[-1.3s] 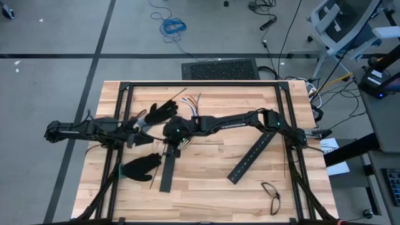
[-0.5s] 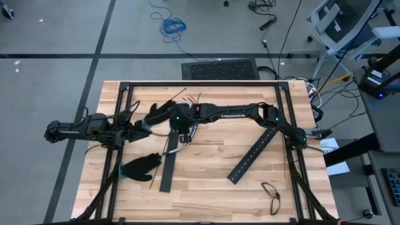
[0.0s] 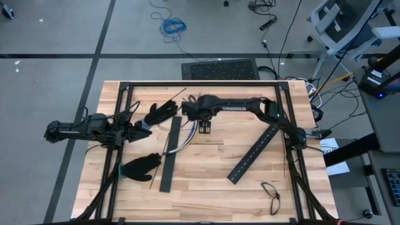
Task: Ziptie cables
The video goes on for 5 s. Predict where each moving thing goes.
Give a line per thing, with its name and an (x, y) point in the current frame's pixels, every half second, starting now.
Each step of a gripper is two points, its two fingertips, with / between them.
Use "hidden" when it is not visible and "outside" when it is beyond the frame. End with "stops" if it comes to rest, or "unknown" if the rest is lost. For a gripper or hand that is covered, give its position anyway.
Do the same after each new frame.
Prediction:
robot's left gripper: (154, 134)/(151, 137) (154, 134)/(151, 136) (154, 133)/(152, 135) (154, 132)/(151, 135) (156, 135)/(156, 138) (156, 149)/(157, 152) (157, 152)/(159, 156) (159, 153)/(160, 157) (159, 154)/(160, 158) (154, 161)/(155, 165) (153, 161)/(154, 165)
robot's right gripper: (205, 122)/(206, 114) (205, 131)/(206, 125) (208, 129)/(209, 128) (209, 124)/(209, 124) (212, 143)/(212, 143) (212, 151)/(212, 151) (213, 150)/(213, 150) (214, 146)/(214, 145) (219, 144)/(220, 137) (203, 148)/(207, 146) (212, 137)/(216, 133)

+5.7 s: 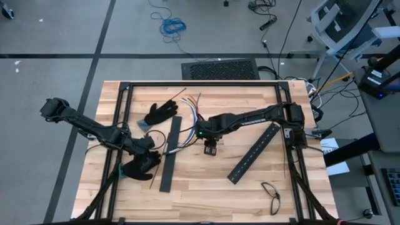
multicolored cable bundle: (189, 126) (189, 126) (189, 126) (189, 126) (189, 126) (189, 126) (189, 126) (189, 125) (189, 124) (188, 124) (175, 107)
plain black strip: (171, 154) (171, 154) (171, 154) (171, 154) (171, 154) (171, 154) (170, 153) (170, 153) (169, 149) (167, 146) (167, 146)
black zip tie: hidden hidden hidden hidden hidden hidden hidden hidden hidden (189, 133) (185, 124)
robot's left gripper: (154, 159)/(156, 163) (155, 158)/(156, 162) (155, 158)/(156, 162) (157, 159)/(158, 163) (162, 145)/(163, 150) (167, 145)/(167, 150) (177, 143)/(177, 150) (180, 144)/(179, 151) (178, 143)/(178, 144) (178, 137)/(178, 138) (158, 99)/(158, 100)
robot's right gripper: (207, 143)/(208, 138) (202, 148)/(204, 143) (204, 147)/(205, 143) (219, 144)/(219, 144) (222, 135)/(222, 135) (221, 133)/(221, 133) (222, 130)/(222, 130) (223, 125)/(223, 125) (224, 120)/(224, 120) (231, 106)/(231, 106) (239, 121)/(239, 121)

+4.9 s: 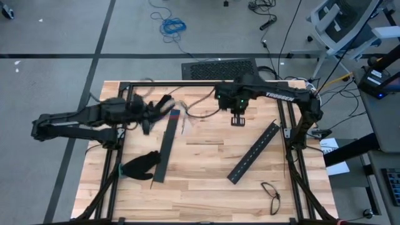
multicolored cable bundle: (179, 112) (159, 86) (174, 91) (177, 94) (179, 95) (179, 96) (179, 97) (180, 99) (182, 100) (184, 102) (186, 103)
black zip tie: (184, 122) (191, 132) (187, 122) (187, 121) stops
robot's left gripper: (163, 110)/(163, 110) (165, 92)/(166, 93) (166, 87)/(167, 88) (172, 90)/(172, 91) (174, 93)/(174, 94) (170, 89)/(170, 90) (170, 90)/(170, 90) (174, 95)/(174, 96) (175, 101)/(176, 102) (174, 97)/(175, 99) (174, 98)/(175, 100)
robot's right gripper: (237, 113)/(237, 113) (207, 136)/(207, 136) (198, 129)/(198, 129) (196, 128)/(196, 128) (196, 124)/(196, 124) (200, 127)/(200, 127) (197, 126)/(197, 126) stops

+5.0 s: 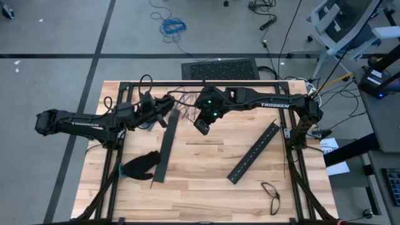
multicolored cable bundle: (186, 103) (189, 109) (192, 116) (194, 118) stops
black zip tie: (188, 118) (192, 125) (197, 132) (199, 135) stops
robot's left gripper: (174, 98)/(175, 100) (174, 101)/(175, 104) (171, 116)/(172, 118) (174, 129)/(174, 132) (185, 138)/(186, 140) (187, 139)/(187, 141) (188, 139)/(189, 142) (189, 138)/(189, 144) (190, 137)/(190, 144) (190, 141)/(190, 142) (185, 141)/(185, 142)
robot's right gripper: (195, 124)/(195, 124) (196, 125)/(196, 125) (203, 133)/(203, 133) (201, 141)/(201, 141) (203, 139)/(203, 139) (203, 140)/(203, 140) (202, 136)/(202, 136) stops

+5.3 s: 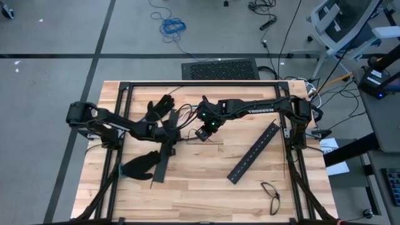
black zip tie: (200, 136) (200, 134) (200, 133) (201, 132) (201, 130) (202, 130) (201, 131) (198, 133) (194, 135) (191, 136) (189, 137)
robot's left gripper: (180, 139)/(180, 140) (177, 134)/(177, 135) (176, 133)/(176, 134) (170, 131)/(171, 132) (163, 125)/(164, 126) (160, 125)/(161, 125) (162, 127)/(162, 129) (162, 124)/(165, 132) (176, 130)/(178, 138) (180, 138)/(183, 145) (180, 138)/(182, 145)
robot's right gripper: (202, 135)/(202, 135) (202, 135)/(202, 135) (203, 135)/(203, 135) (204, 131)/(204, 131) (205, 132)/(205, 132) (207, 132)/(207, 132) (205, 131)/(205, 131) (201, 131)/(201, 131) (196, 129)/(196, 129) (192, 124)/(193, 122) (196, 112)/(199, 109)

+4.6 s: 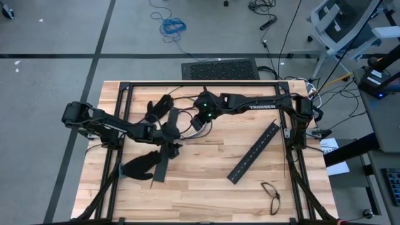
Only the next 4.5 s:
black zip tie: (191, 137) (189, 137) (190, 143) (191, 149) (191, 154) (191, 154) stops
robot's left gripper: (180, 138)/(183, 145) (178, 138)/(181, 146) (176, 139)/(178, 147) (179, 136)/(181, 144) (171, 136)/(172, 144) (177, 134)/(175, 143) (180, 133)/(176, 139) (181, 135)/(178, 139) stops
robot's right gripper: (192, 122)/(194, 120) (200, 107)/(203, 104) (228, 92)/(231, 88) (230, 125)/(232, 124) (202, 135)/(204, 134) (203, 143)/(205, 142) (203, 148)/(205, 147) stops

